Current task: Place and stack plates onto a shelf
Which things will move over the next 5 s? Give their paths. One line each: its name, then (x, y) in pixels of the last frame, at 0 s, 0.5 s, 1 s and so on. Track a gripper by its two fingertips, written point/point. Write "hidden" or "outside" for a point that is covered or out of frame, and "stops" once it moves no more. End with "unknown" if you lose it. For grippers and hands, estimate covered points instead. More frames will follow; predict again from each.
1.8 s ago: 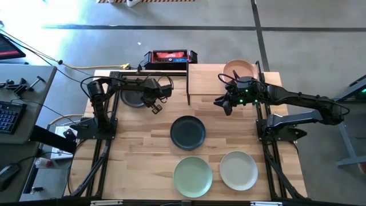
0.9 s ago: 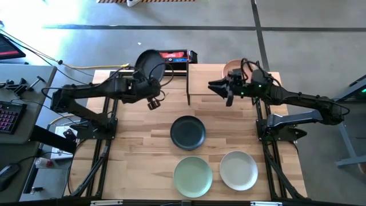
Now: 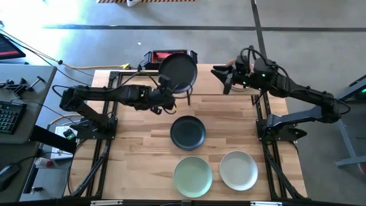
dark grey plate: (178, 73) (181, 85) (181, 89) (181, 88) (181, 88) (187, 85) (195, 81) (202, 77) (207, 75) (209, 77) (208, 79)
robot's left gripper: (170, 90)/(170, 90) (170, 101)/(170, 101) (169, 103)/(169, 103) (169, 101)/(169, 101) (169, 101)/(169, 101) (170, 101)/(168, 105) (167, 95)/(167, 101) stops
robot's right gripper: (212, 70)/(213, 68) (205, 76)/(207, 74) (201, 82)/(204, 81) (197, 87)/(200, 87) (199, 87)/(199, 87) (200, 87)/(200, 87) (208, 77)/(208, 77) (219, 76)/(219, 76) (225, 74)/(226, 74) (225, 76)/(225, 76) (224, 77)/(224, 77)

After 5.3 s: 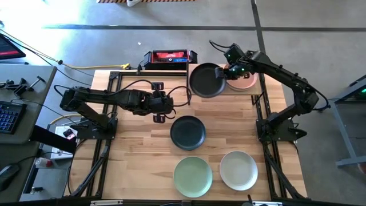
robot's left gripper: (167, 96)/(168, 102) (167, 96)/(168, 102) (167, 96)/(168, 102) (167, 96)/(168, 102) (167, 96)/(168, 102) (167, 96)/(168, 102) (167, 95)/(167, 101) (166, 94)/(167, 99) (166, 94)/(167, 99) (166, 96)/(167, 102) (163, 102)/(164, 108)
robot's right gripper: (224, 78)/(224, 78) (227, 78)/(227, 78) (222, 76)/(222, 76) (220, 76)/(220, 76) (220, 76)/(221, 76) (218, 76)/(221, 76) (215, 82)/(217, 82) (217, 85)/(220, 85) (220, 82)/(222, 81) (216, 83)/(218, 82) (220, 113)/(222, 111)

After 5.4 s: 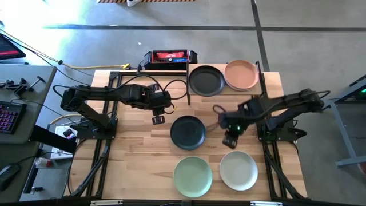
white plate: (238, 171) (238, 171) (238, 171) (238, 171) (238, 171) (237, 171) (235, 171) (233, 171) (217, 146) (206, 110) (208, 74)
robot's right gripper: (227, 137)/(228, 135) (230, 150)/(230, 147) (232, 153)/(232, 150) (234, 152)/(234, 149) (234, 152)/(234, 150) (235, 153)/(235, 153) (234, 156)/(234, 156) (238, 152)/(238, 152) (231, 135)/(231, 135) (222, 108)/(222, 108) (225, 77)/(225, 77)

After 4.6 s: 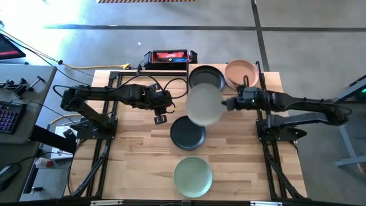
white plate: (205, 105) (209, 73) (211, 63) (209, 70) (207, 76) (208, 78) (207, 79) (206, 80) (206, 79) (206, 77) (206, 76)
robot's right gripper: (222, 103)/(222, 103) (226, 75)/(226, 75) (230, 64)/(230, 64) (228, 67)/(228, 67) (224, 72)/(224, 72) (223, 72)/(224, 72) (221, 72)/(224, 73) (212, 92)/(214, 91) (209, 100)/(211, 99) (209, 96)/(211, 95) (207, 103)/(209, 102)

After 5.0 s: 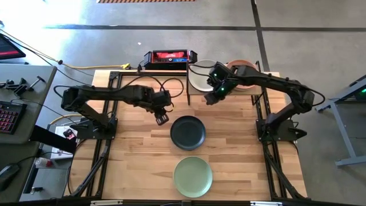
dark teal plate: (188, 133) (188, 133) (188, 133) (186, 131) (187, 137) (186, 132) (185, 116) (183, 91) (182, 75) stops
robot's left gripper: (162, 107)/(164, 112) (168, 115)/(170, 118) (171, 122)/(173, 125) (171, 126)/(173, 129) (174, 128)/(174, 129) (175, 125)/(175, 125) (174, 102)/(174, 102) (170, 76)/(170, 76) (165, 65)/(165, 65) stops
robot's right gripper: (207, 104)/(209, 103) (211, 104)/(213, 103) (212, 104)/(214, 102) (212, 104)/(214, 102) (212, 104)/(214, 102) (212, 103)/(214, 101) (207, 96)/(208, 94) (204, 73)/(206, 70) (205, 67)/(207, 63) (199, 72)/(202, 68) (200, 70)/(201, 68)

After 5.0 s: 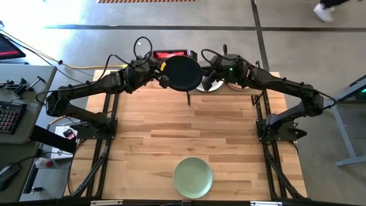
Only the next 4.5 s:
dark teal plate: (182, 73) (183, 73) (185, 75) (187, 77) (203, 68) (206, 72) stops
robot's left gripper: (165, 64)/(165, 64) (166, 65)/(166, 65) (168, 68)/(170, 70) (165, 65)/(168, 69) (161, 63)/(164, 67) (160, 66)/(163, 70) stops
robot's right gripper: (200, 70)/(201, 68) (201, 69)/(201, 68) (201, 68)/(201, 68) (205, 68)/(205, 68) (220, 61)/(220, 61) (224, 67)/(224, 67) (222, 70)/(222, 70) (223, 68)/(223, 68) (222, 69)/(223, 69) (220, 70)/(224, 70)

